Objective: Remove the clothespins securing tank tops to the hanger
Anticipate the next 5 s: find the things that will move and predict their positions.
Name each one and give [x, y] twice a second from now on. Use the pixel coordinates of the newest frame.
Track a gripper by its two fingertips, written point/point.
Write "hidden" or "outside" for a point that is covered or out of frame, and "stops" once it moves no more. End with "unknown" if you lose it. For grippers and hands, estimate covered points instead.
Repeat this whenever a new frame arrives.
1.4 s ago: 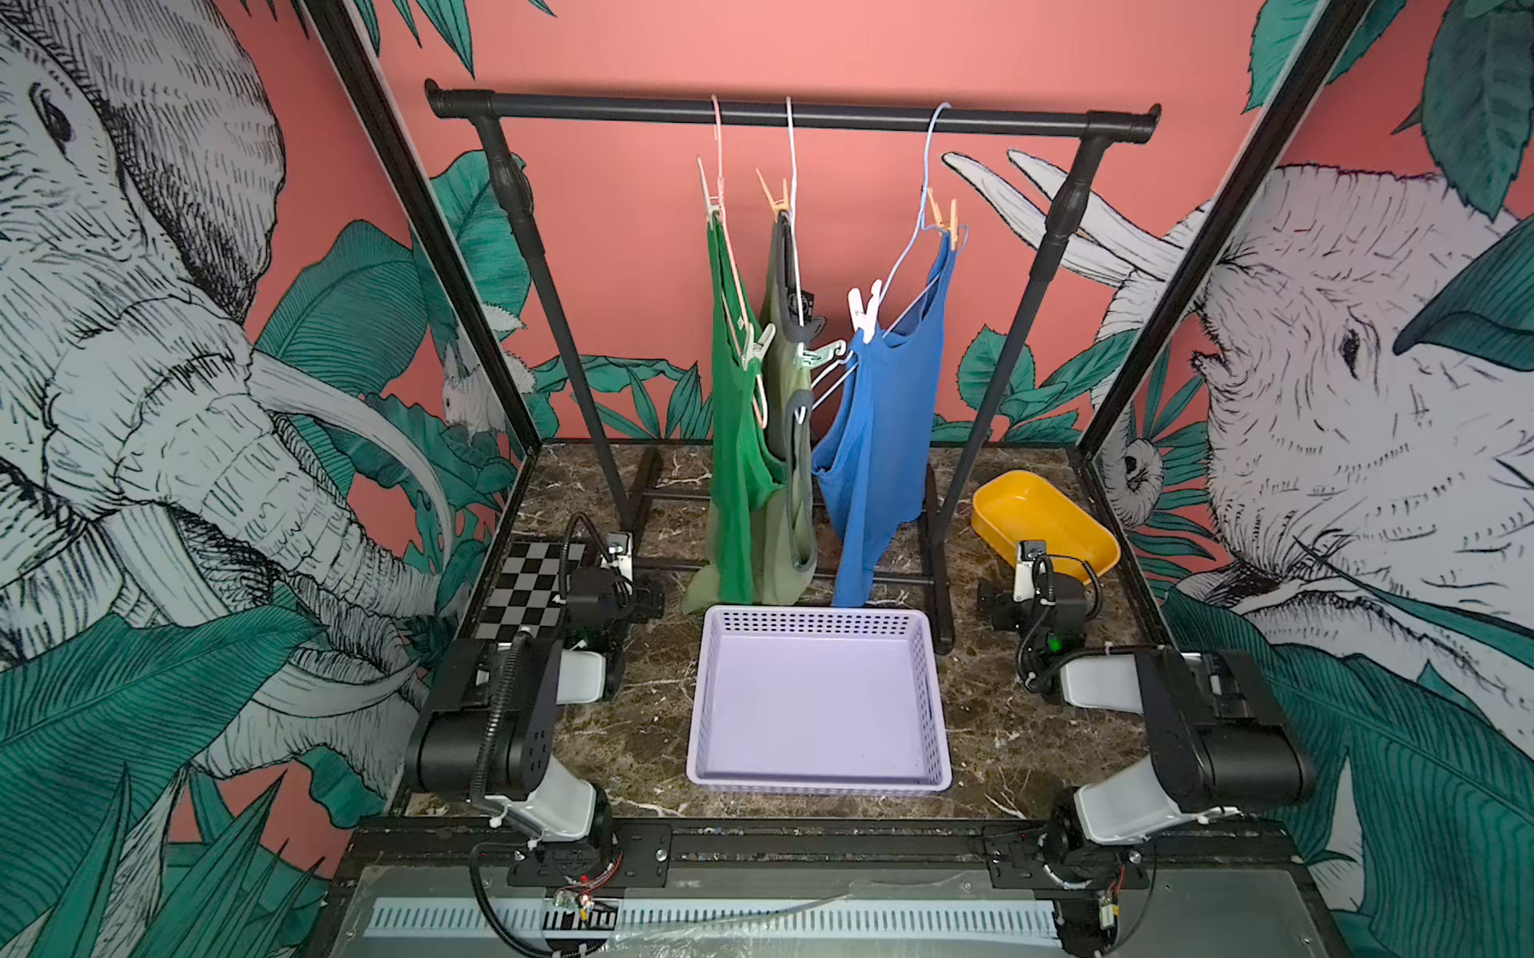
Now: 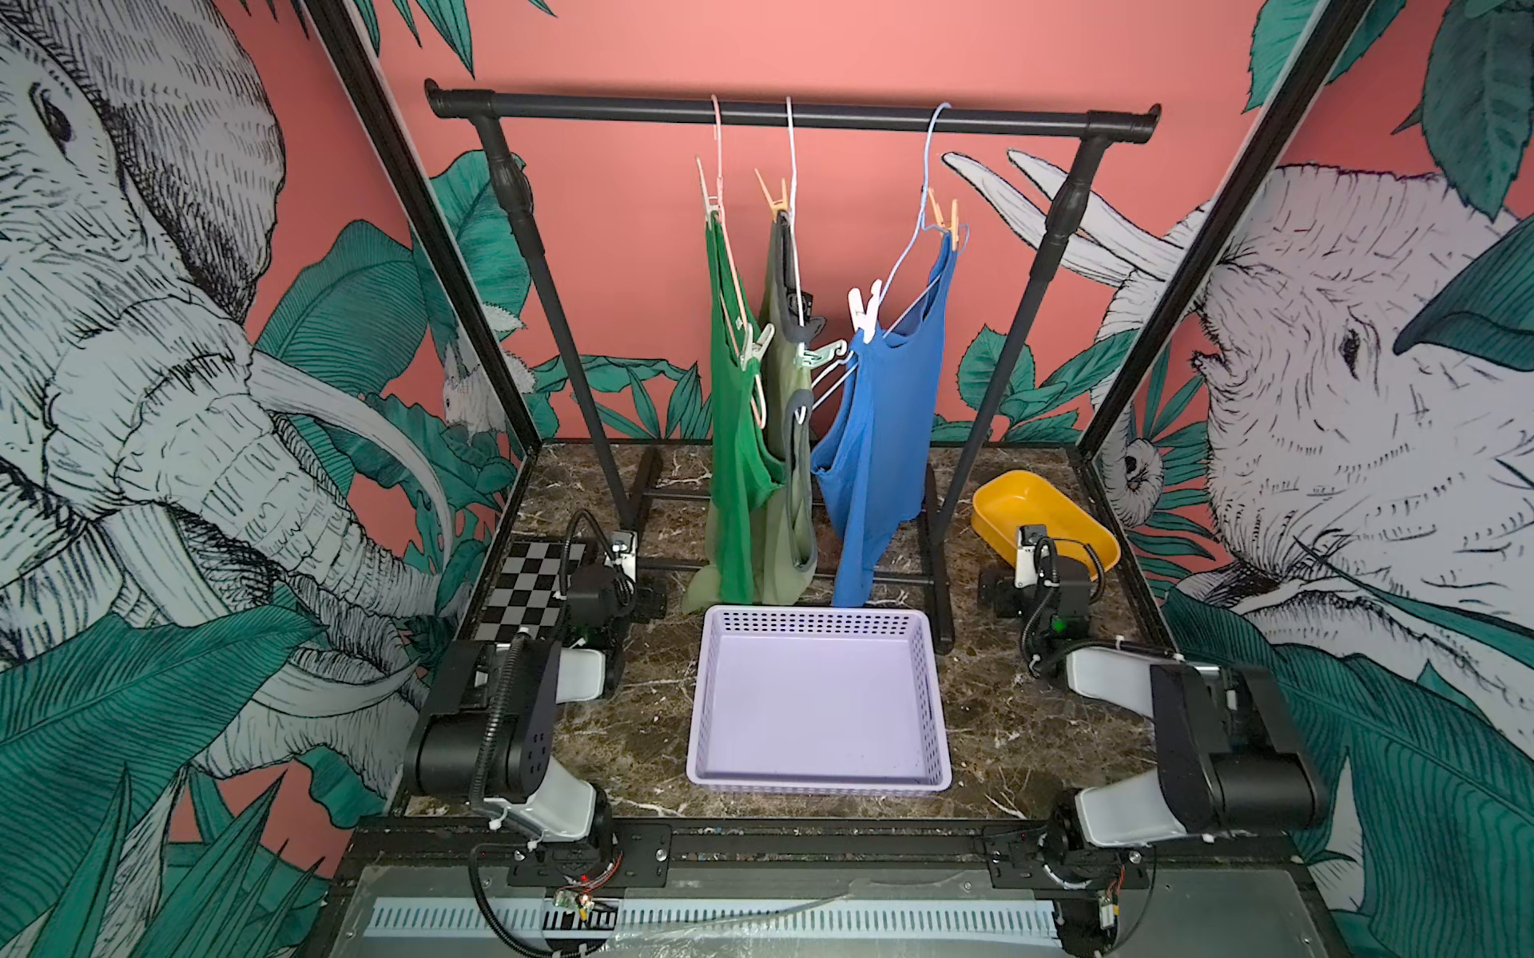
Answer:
blue tank top: [885, 426] [885, 426] [885, 426] [885, 426] [885, 426] [874, 430] [878, 431] [876, 433] [887, 429] [923, 405] [897, 384]
light blue wire hanger: [892, 287] [892, 287] [892, 287] [892, 287] [892, 287] [884, 285] [888, 287] [887, 287] [900, 285] [933, 270] [929, 271]
white clothespin: [865, 311] [865, 311] [865, 311] [865, 311] [865, 311] [851, 305] [858, 308] [859, 309] [871, 311] [910, 322] [922, 331]
orange clothespin: [944, 218] [944, 218] [944, 218] [944, 218] [944, 218] [952, 212] [950, 215] hidden hidden [952, 165] [889, 166]
left gripper: [649, 592]/[649, 606] [660, 590]/[656, 608] [670, 588]/[662, 609] [678, 587]/[666, 611] stops
right gripper: [985, 584]/[985, 601] [977, 507]/[980, 538] [970, 429]/[975, 475] [956, 342]/[968, 405] [896, 244]/[904, 321] [882, 240]/[882, 315] [918, 203]/[904, 277] [893, 211]/[882, 280] [907, 214]/[891, 274] [934, 220]/[921, 256] [929, 223]/[925, 244]

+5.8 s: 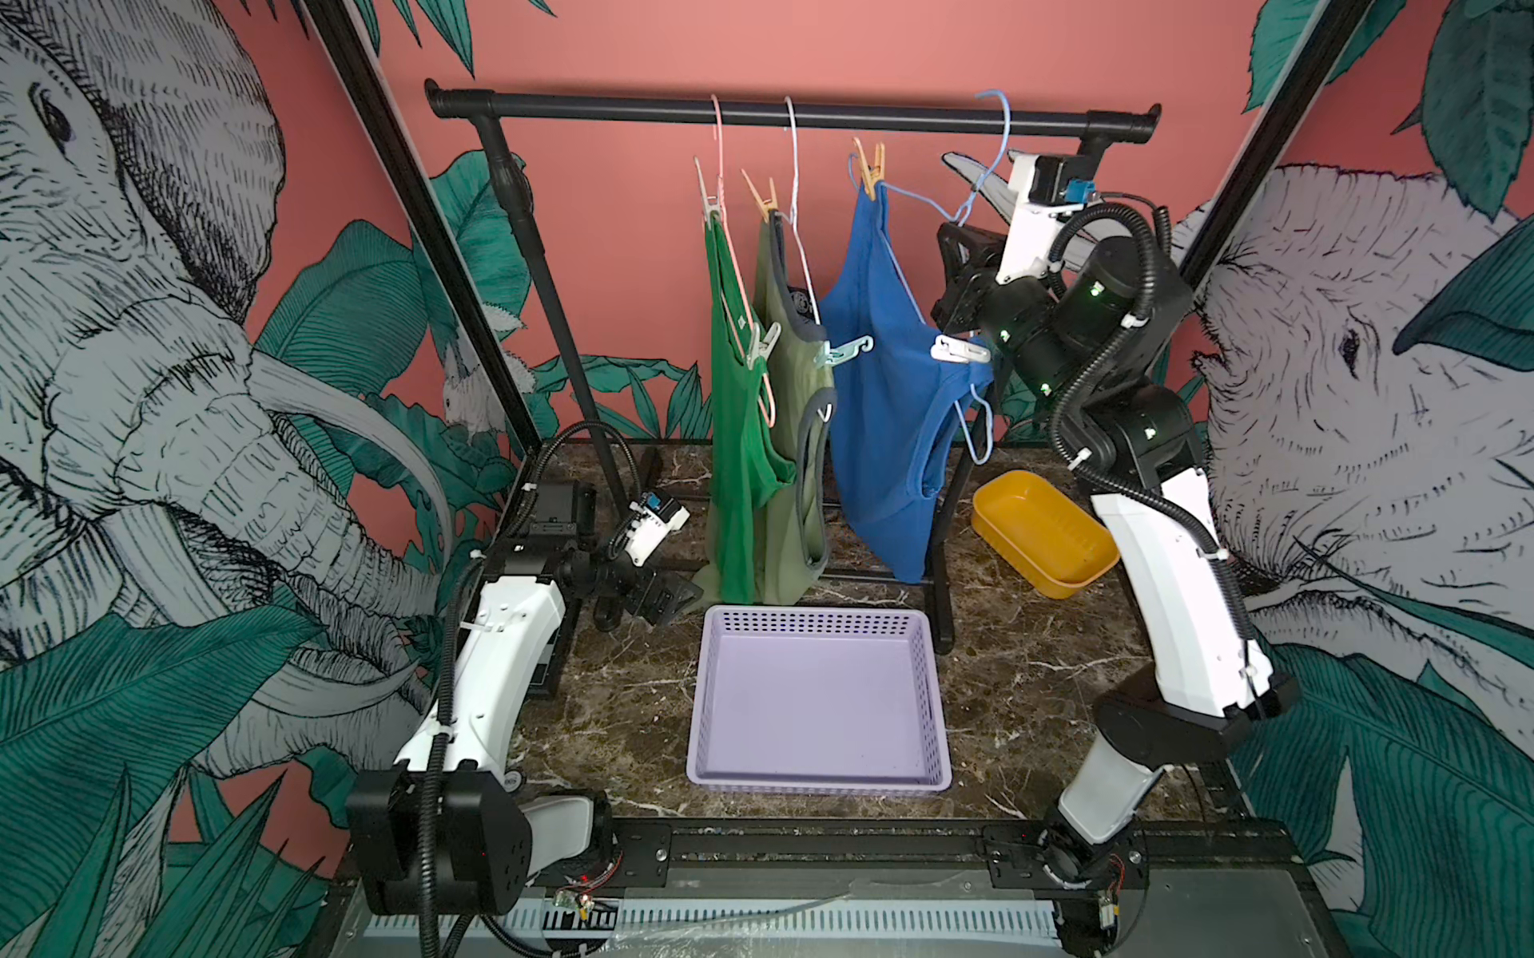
blue tank top: [901, 388] [937, 405] [975, 422] [953, 482] [916, 552] [877, 595] [842, 599] [842, 627] [836, 639] [815, 650] [794, 661]
light blue wire hanger: [937, 278] [992, 288] [1075, 313] [1045, 371] [985, 436] [926, 473] [888, 469] [895, 509] [882, 528] [841, 539] [800, 549]
white clothespin: [959, 350] [1024, 374] [1111, 419] [1105, 467] [1074, 515] [1046, 541] [1022, 532] [1032, 559] [1016, 568] [968, 564] [920, 560]
orange clothespin: [870, 168] [907, 167] [958, 163] [909, 240] [836, 337] [761, 404] [720, 428] [732, 473] [724, 500] [689, 527] [654, 554]
left gripper: [698, 587]/[688, 601] [692, 589]/[684, 601] [686, 591]/[679, 603] [685, 593]/[678, 605] [684, 595]/[677, 607] [683, 592]/[676, 604] [677, 591]/[670, 603] [679, 578]/[669, 594] [690, 539]/[683, 565] [701, 495]/[702, 533] [712, 451]/[721, 501]
right gripper: [944, 228]/[944, 244] [1003, 234]/[1003, 251] [1087, 254]/[1087, 271] [1056, 313]/[1055, 328] [994, 381]/[992, 395] [936, 423]/[934, 435] [899, 432]/[896, 444] [895, 474]/[892, 484] [877, 493]/[875, 503] [836, 505]/[835, 516] [795, 517]/[795, 529]

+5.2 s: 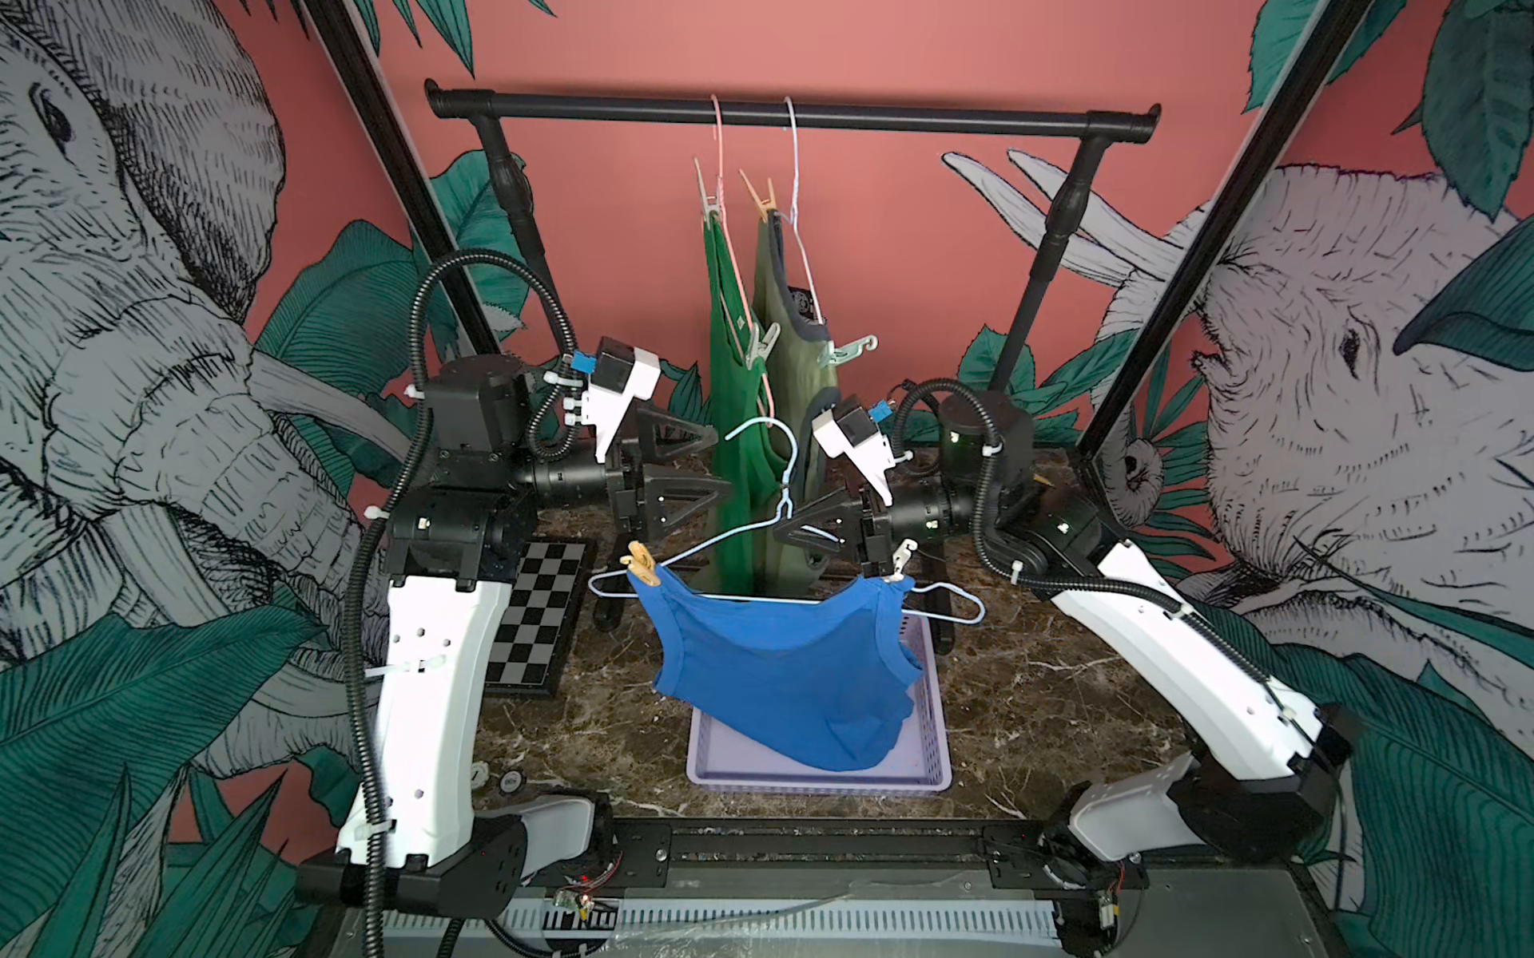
blue tank top: [786, 666] [755, 662] [740, 661] [741, 662] [742, 664] stops
light blue wire hanger: [784, 553] [750, 545] [732, 544] [733, 549] [734, 550] [732, 549] [731, 548] [733, 550] [733, 551] [733, 553] [733, 565]
white clothespin: [901, 558] [864, 549] [843, 547] [839, 554] [837, 555] [835, 550] [836, 547] [835, 550] [834, 555] [849, 544] [932, 540]
orange clothespin: [640, 565] [609, 553] [593, 556] [595, 553] [600, 550] [601, 552] [602, 553] [603, 557] stops
left gripper: [717, 433]/[729, 489] [730, 454]/[739, 490] [739, 464]/[743, 482] [743, 466]/[744, 477] [745, 467]/[745, 477] [745, 467]/[745, 477] [745, 468]/[745, 478] [747, 471]/[747, 481] [748, 472]/[748, 481] [748, 474]/[748, 483] [749, 486]/[749, 496]
right gripper: [779, 522]/[779, 534] [745, 512]/[745, 524] [725, 509]/[727, 523] [723, 504]/[727, 527] [761, 511]/[760, 545] [822, 527]/[813, 571] [835, 544]/[824, 576] [825, 553]/[819, 565] [828, 546]/[824, 555] [847, 532]/[842, 542] [933, 525]/[929, 536]

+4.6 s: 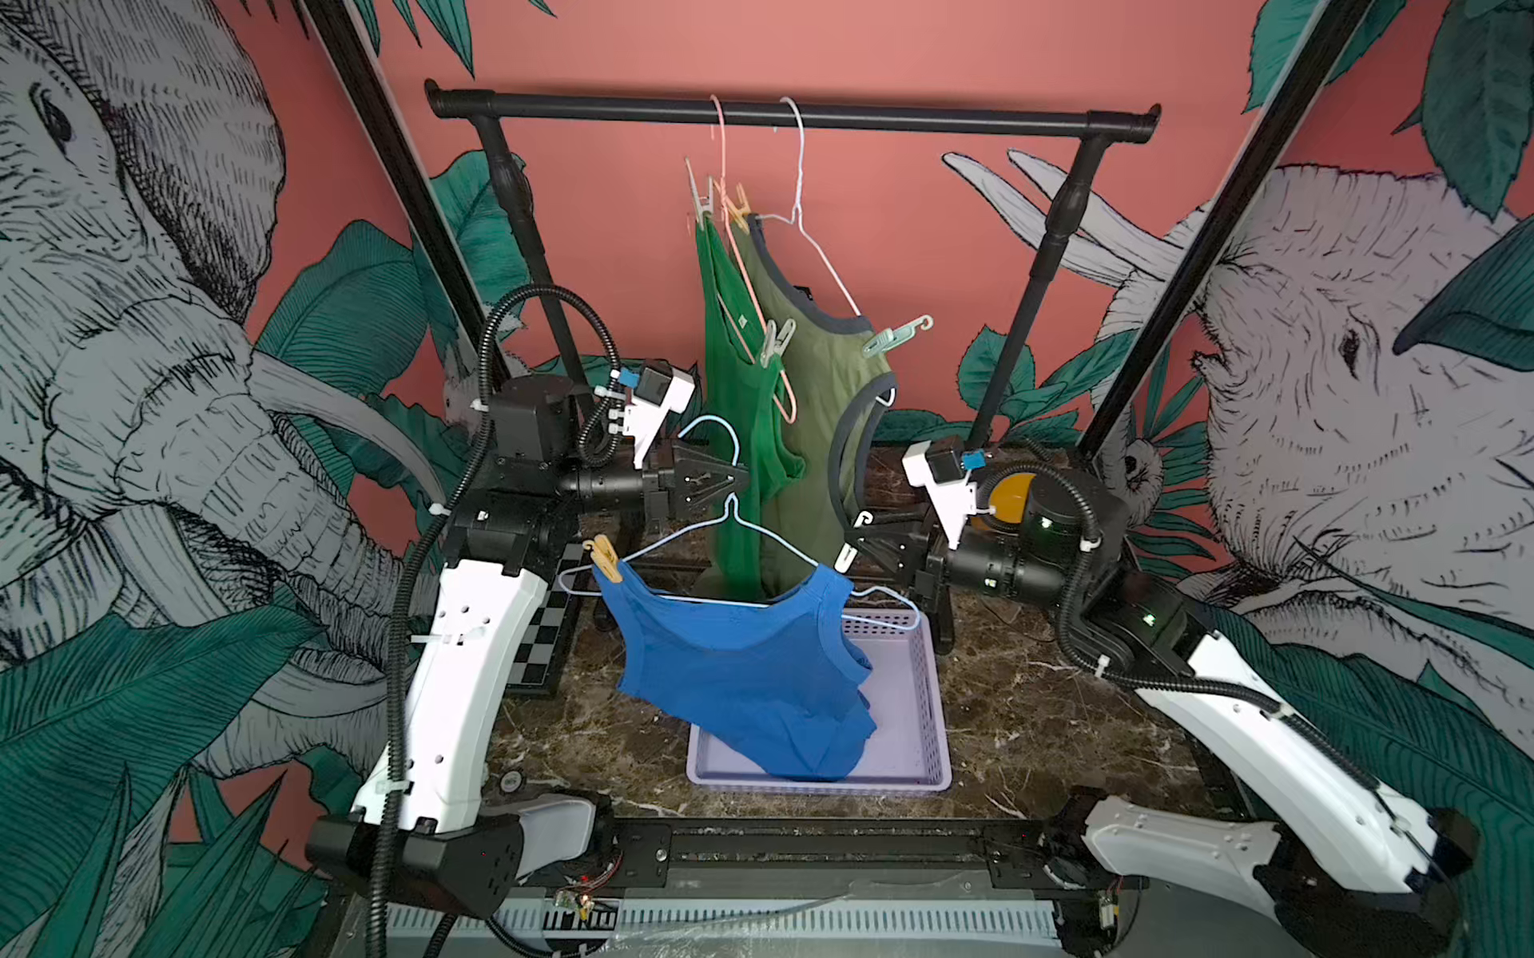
light blue wire hanger: [733, 553] [733, 568] [733, 577] [733, 577] [736, 577] [738, 577] [741, 577] [741, 577] [745, 582] [750, 582] [769, 581]
white clothespin: [853, 541] [952, 539] [1021, 529] [1034, 539] [1033, 546] [1033, 547] [1033, 548] hidden hidden hidden hidden
orange clothespin: [604, 558] [606, 567] [606, 570] [606, 570] [606, 570] [608, 567] [609, 565] [609, 565] [611, 567] [616, 568] [634, 565]
left gripper: [748, 474]/[748, 484] [750, 489]/[750, 499] [753, 498]/[753, 508] [755, 500]/[755, 510] [757, 501]/[757, 510] [759, 499]/[759, 509] [760, 498]/[760, 508] [760, 498]/[760, 508] [762, 498]/[762, 508] [764, 496]/[764, 505] [755, 487]/[755, 525]
right gripper: [851, 529]/[846, 539] [953, 524]/[950, 535] [1025, 511]/[1020, 525] [1033, 518]/[1029, 528] [1028, 515]/[1026, 534] [1015, 507]/[1019, 543] [978, 506]/[984, 554] [845, 535]/[837, 569] [774, 525]/[767, 570] [736, 518]/[731, 557] [744, 525]/[741, 541]

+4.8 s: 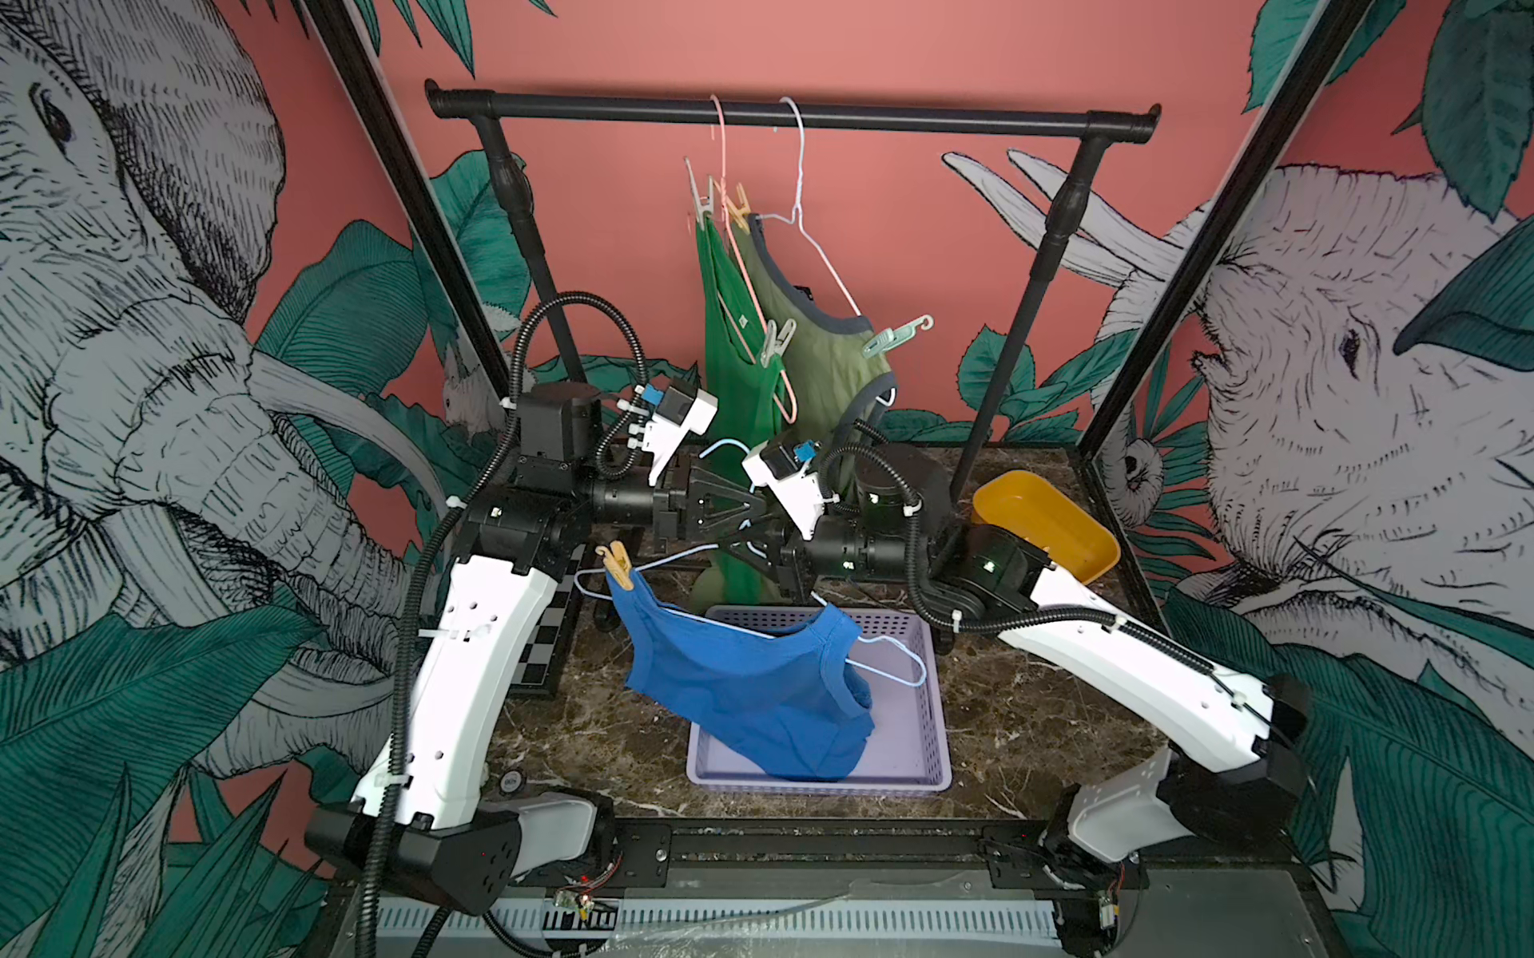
blue tank top: [748, 685] [786, 678] [824, 681] [839, 684] [840, 683] [840, 683] [841, 683] [840, 683] [830, 688] [825, 696] [822, 703]
light blue wire hanger: [750, 582] [798, 580] [849, 595] [870, 602] [870, 597] [870, 594] [870, 592] [869, 594] [847, 607] [834, 627] [832, 656]
orange clothespin: [616, 565] [661, 565] [704, 577] [723, 580] [724, 575] [725, 572] [726, 572] [725, 576] [722, 563] stops
left gripper: [762, 489]/[762, 513] [743, 483]/[745, 543] [730, 503]/[734, 573] [733, 539]/[735, 590] [740, 554]/[740, 592] [743, 555]/[741, 588] [746, 555]/[744, 581] [746, 549]/[744, 563] [742, 536]/[741, 549] stops
right gripper: [724, 525]/[721, 541] [774, 526]/[771, 540] [818, 547]/[817, 558] [833, 556]/[833, 566] [832, 551]/[832, 561] [833, 548]/[833, 558] [834, 546]/[834, 556] [832, 548]/[832, 558] [813, 563]/[813, 573] [806, 584]/[806, 594] [814, 605]/[814, 614]

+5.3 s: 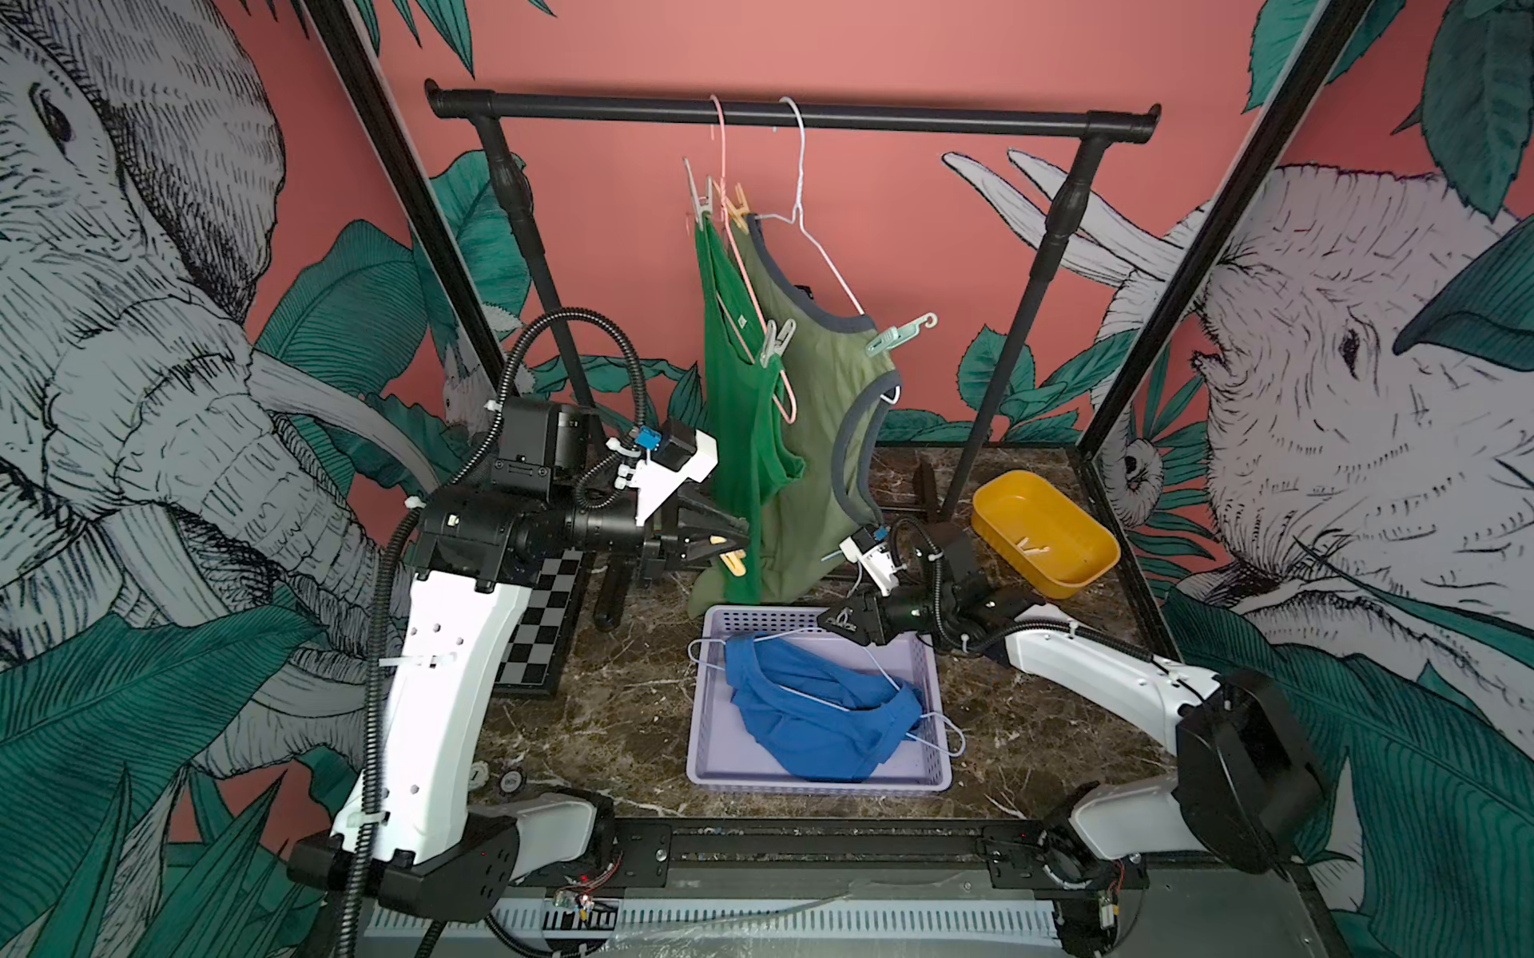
orange clothespin: [731, 556] [735, 550] [739, 544] [743, 541] [743, 541] [743, 541] [743, 542] [749, 544] [811, 546] [956, 553] hidden
left gripper: [748, 529]/[748, 544] [753, 524]/[752, 537] [758, 517]/[756, 530] [762, 513]/[760, 525] [762, 513]/[760, 525] [762, 512]/[760, 525] [762, 507]/[760, 532] [760, 494]/[757, 543] [750, 483]/[753, 547] [736, 489]/[755, 548] [731, 522]/[743, 584]
right gripper: [820, 616]/[820, 625] [828, 589]/[822, 616] [838, 560]/[824, 605] [809, 523]/[794, 571] [761, 512]/[753, 558] [737, 533]/[733, 556] [733, 544]/[733, 556] [742, 550]/[742, 560] [808, 560]/[808, 572] [952, 565]/[952, 577] [1026, 541]/[1026, 553]

